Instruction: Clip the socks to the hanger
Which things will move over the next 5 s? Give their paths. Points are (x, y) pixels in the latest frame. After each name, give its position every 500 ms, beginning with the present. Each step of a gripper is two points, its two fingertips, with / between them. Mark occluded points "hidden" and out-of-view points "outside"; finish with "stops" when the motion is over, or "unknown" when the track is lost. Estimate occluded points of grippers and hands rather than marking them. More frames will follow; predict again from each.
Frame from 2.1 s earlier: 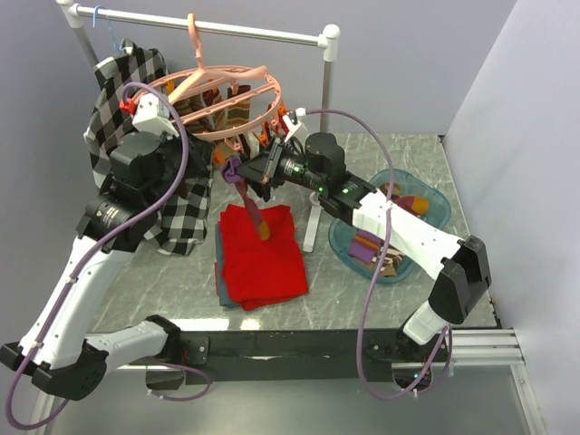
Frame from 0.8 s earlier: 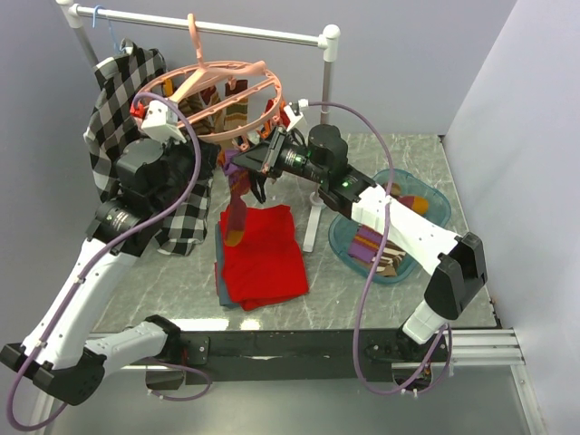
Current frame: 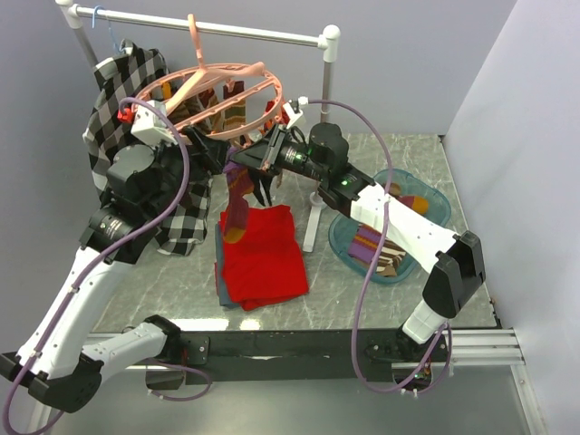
purple striped sock with orange toe: (237, 193) (230, 200) (224, 200) (224, 200) (224, 198) (223, 196) (221, 198) stops
robot's left gripper: (200, 146)/(228, 142) (171, 158)/(201, 150) (160, 158)/(188, 148) (155, 151)/(185, 140) (159, 153)/(189, 144) (159, 159)/(189, 152) (160, 150)/(190, 147) (173, 142)/(194, 143) (176, 143)/(188, 144) (178, 148)/(187, 148) (170, 149)/(178, 147)
robot's right gripper: (231, 156)/(231, 156) (239, 152)/(243, 154) (244, 152)/(253, 155) (249, 151)/(260, 153) (262, 144)/(273, 146) (273, 137)/(285, 139) (273, 136)/(286, 138) (272, 139)/(283, 140) (274, 143)/(286, 143) (281, 155)/(294, 152) (347, 205)/(366, 205)

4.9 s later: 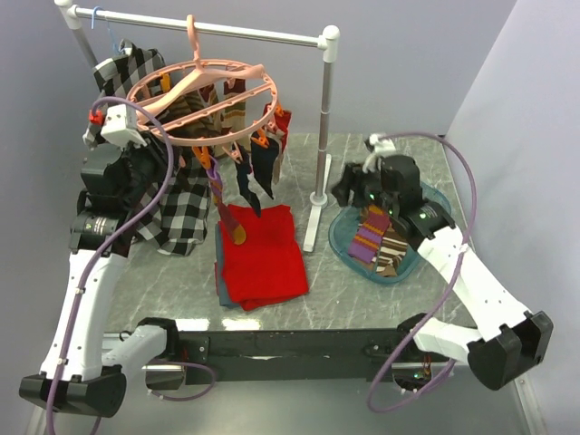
purple striped sock with orange toe: (383, 227) (383, 227) (383, 227) (385, 224) (382, 225) (380, 225) (374, 224) (370, 224) (359, 221) (332, 214) (279, 214)
robot's left gripper: (170, 149)/(179, 147) (171, 151)/(180, 149) (175, 151)/(184, 149) (177, 149)/(186, 148) (179, 150)/(187, 148) (179, 150)/(187, 149) (180, 150)/(188, 149) (184, 151)/(192, 150) (185, 151)/(193, 150) (187, 151)/(195, 150) (192, 149)/(199, 148)
robot's right gripper: (332, 189)/(351, 186) (354, 243)/(366, 243) (359, 249)/(359, 249) (357, 242)/(361, 242) (353, 246)/(361, 243) (355, 245)/(355, 245) (357, 227)/(357, 227) (344, 229)/(346, 229) (350, 225)/(350, 225) (341, 195)/(341, 195) (275, 189)/(275, 189)

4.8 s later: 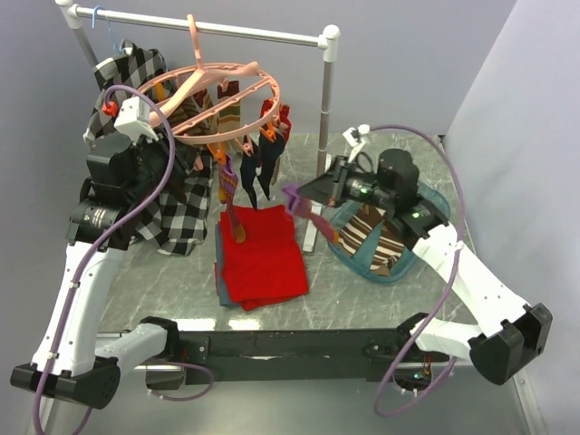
purple striped sock with orange toe: (229, 198) (238, 189) stops
purple striped sock with orange toe: (308, 211) (219, 220) (225, 202) (229, 198) stops
robot's left gripper: (190, 150)/(198, 149) (196, 146)/(203, 144) (197, 148)/(204, 146) (200, 151)/(207, 150) (200, 152)/(207, 150) (201, 151)/(207, 150) (203, 151)/(210, 149) (201, 151)/(209, 150) (202, 152)/(210, 151) (205, 153)/(212, 152) (196, 151)/(204, 150)
robot's right gripper: (298, 189)/(298, 189) (225, 187)/(225, 187) (221, 172)/(221, 172) (226, 165)/(226, 165) (226, 165)/(226, 165) (226, 167)/(226, 167) (225, 165)/(225, 165) stops

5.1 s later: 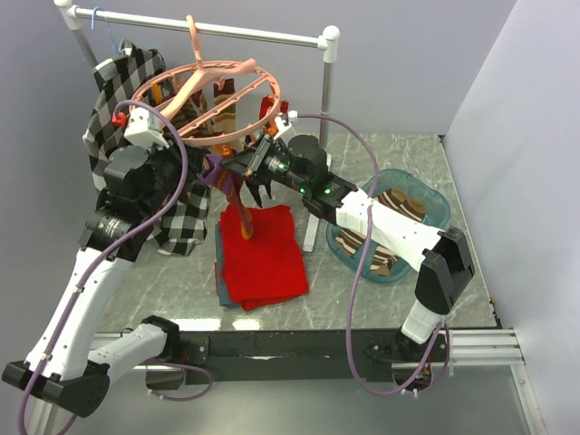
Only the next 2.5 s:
purple striped sock with orange toe: (237, 188) (237, 188) (237, 189) (237, 190) (233, 188) (225, 191)
purple striped sock with orange toe: (229, 193) (230, 193) (229, 195) (225, 199) (215, 198) (209, 199)
robot's left gripper: (195, 151)/(203, 150) (195, 153)/(203, 151) (197, 153)/(205, 152) (166, 152)/(199, 145) (87, 200)/(124, 193) (55, 265)/(87, 251)
robot's right gripper: (222, 162)/(222, 162) (221, 161)/(221, 161) (220, 160)/(220, 160) (220, 155)/(231, 160) (340, 169)/(369, 160) (395, 214)/(429, 211)

